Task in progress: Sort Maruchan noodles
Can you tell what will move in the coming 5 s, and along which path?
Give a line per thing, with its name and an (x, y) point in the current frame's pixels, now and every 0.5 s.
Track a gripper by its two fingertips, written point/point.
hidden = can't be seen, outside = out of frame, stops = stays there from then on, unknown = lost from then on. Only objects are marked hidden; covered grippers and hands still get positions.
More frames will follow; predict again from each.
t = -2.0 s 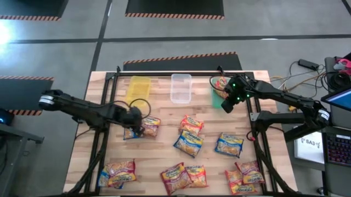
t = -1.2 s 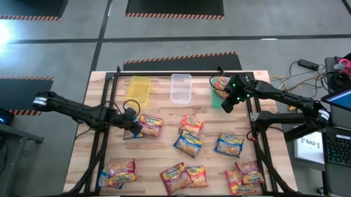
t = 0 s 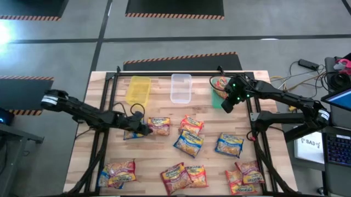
maroon noodle packet: (157, 126) (158, 125) (159, 125) (160, 125) (162, 124) (163, 123) (166, 122) (168, 120) (173, 117) (176, 115) (177, 114)
robot's left gripper: (148, 130)/(153, 131) (149, 128)/(153, 130) (151, 129)/(155, 133) (153, 126)/(155, 133) (155, 124)/(155, 131) (156, 122)/(157, 130) (156, 124)/(156, 125) (159, 122)/(159, 122) (162, 115)/(162, 115) (167, 114)/(167, 114) (167, 113)/(167, 113)
robot's right gripper: (223, 103)/(223, 103) (223, 103)/(223, 103) (221, 101)/(221, 101) (213, 92)/(213, 92) (209, 100)/(209, 100) (203, 105)/(203, 105) (199, 108)/(199, 108) (194, 115)/(195, 114) (189, 116)/(190, 116) stops

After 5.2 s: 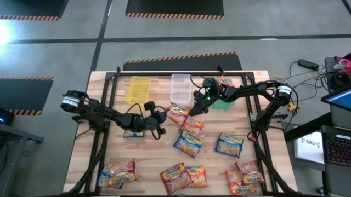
maroon noodle packet: (178, 114) (180, 114) (182, 114) (182, 110) (182, 108) (182, 108) (182, 109) (182, 107) (182, 100) (183, 90) (182, 82)
robot's left gripper: (167, 112)/(167, 112) (171, 111)/(171, 111) (173, 111)/(173, 111) (173, 104)/(173, 104) (173, 102)/(173, 102) (173, 101)/(173, 103) (172, 101)/(174, 104) (169, 97)/(172, 101) (166, 96)/(171, 103) stops
robot's right gripper: (189, 114)/(190, 115) (188, 112)/(190, 114) (188, 112)/(189, 113) (186, 109)/(186, 110) (185, 108)/(185, 109) (185, 109)/(185, 109) (186, 110)/(186, 110) (184, 106)/(184, 106) (184, 102)/(185, 102) (184, 93)/(184, 92) (186, 83)/(187, 81)

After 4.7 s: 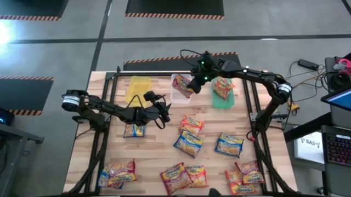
maroon noodle packet: (184, 86) (182, 80) (183, 78) (184, 77) (185, 77) stops
robot's left gripper: (166, 95)/(171, 103) (165, 96)/(170, 104) (164, 96)/(169, 104) (164, 97)/(169, 104) (164, 97)/(169, 104) (164, 97)/(168, 105) (163, 97)/(168, 105) (169, 109)/(173, 118) (171, 125)/(173, 134) (176, 132)/(178, 140) (177, 137)/(179, 144)
robot's right gripper: (187, 87)/(189, 85) (186, 81)/(187, 78) (187, 80)/(187, 76) (188, 80)/(189, 77) (190, 81)/(190, 77) (190, 77)/(191, 72) (192, 73)/(194, 68) (191, 94)/(193, 91) (198, 129)/(200, 125) (200, 140)/(203, 136) (195, 143)/(198, 139)

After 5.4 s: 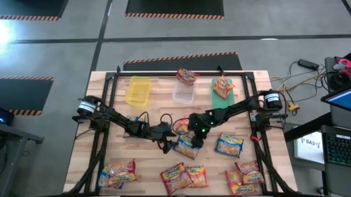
blue noodle packet: (187, 146) (185, 150) (184, 153) (184, 154) (183, 154) (184, 155) (183, 156) (183, 156) (184, 154) (175, 134) (164, 109)
robot's left gripper: (177, 137)/(179, 144) (178, 136)/(180, 144) (179, 141)/(180, 149) (175, 149)/(176, 156) (173, 149)/(176, 154) (180, 151)/(181, 157) (181, 152)/(181, 158) (181, 156)/(180, 158) (181, 154)/(181, 154) (182, 139)/(182, 139) (170, 112)/(170, 112)
robot's right gripper: (192, 148)/(194, 144) (191, 149)/(191, 148) (192, 153)/(192, 151) (193, 152)/(194, 149) (191, 151)/(192, 147) (190, 154)/(189, 150) (184, 154)/(183, 152) (183, 154)/(182, 152) (187, 149)/(187, 147) (194, 134)/(194, 132) (199, 131)/(199, 129)

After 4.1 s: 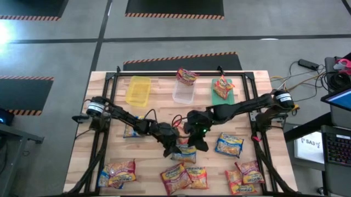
blue noodle packet: (184, 153) (173, 129) (162, 104) (152, 84) (146, 81) (140, 78) (138, 78) (139, 79) stops
robot's left gripper: (181, 152)/(181, 152) (180, 134)/(180, 134) (166, 106)/(166, 106) (150, 85)/(150, 85) (137, 77)/(137, 78) (139, 82)/(139, 82) (137, 77)/(137, 77) (137, 84)/(137, 84) (143, 84)/(143, 84) (142, 81)/(143, 82) (137, 80)/(140, 83)
robot's right gripper: (189, 146)/(188, 144) (195, 133)/(194, 131) (199, 129)/(199, 127) (201, 119)/(202, 116) (202, 119)/(202, 116) (201, 119)/(201, 116) (200, 119)/(200, 116) stops

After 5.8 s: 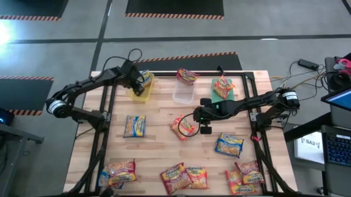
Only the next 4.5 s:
robot's left gripper: (136, 84)/(140, 88) (136, 86)/(140, 90) (138, 80)/(142, 84) (142, 79)/(145, 83) (139, 86)/(143, 90) (142, 112)/(146, 116) (142, 135)/(145, 141) (139, 136)/(143, 143) (138, 131)/(143, 140) (138, 128)/(142, 136)

